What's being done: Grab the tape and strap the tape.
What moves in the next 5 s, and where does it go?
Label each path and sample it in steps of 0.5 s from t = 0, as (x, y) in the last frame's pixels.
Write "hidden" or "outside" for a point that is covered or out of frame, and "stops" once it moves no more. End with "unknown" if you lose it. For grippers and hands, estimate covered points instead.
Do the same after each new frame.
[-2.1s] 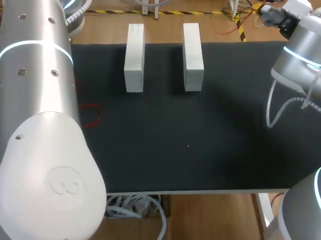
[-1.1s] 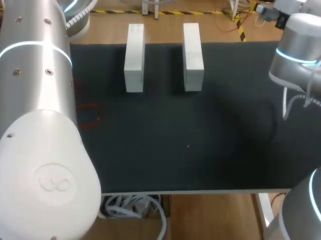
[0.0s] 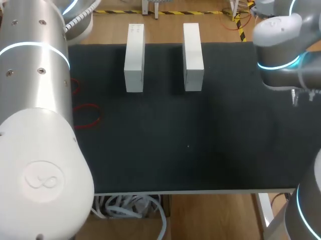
thin red wire: (235, 17) (238, 15) (240, 14) hidden hidden hidden hidden hidden hidden hidden hidden
robot's right gripper: (252, 4) (253, 1) outside outside outside outside outside outside outside stops

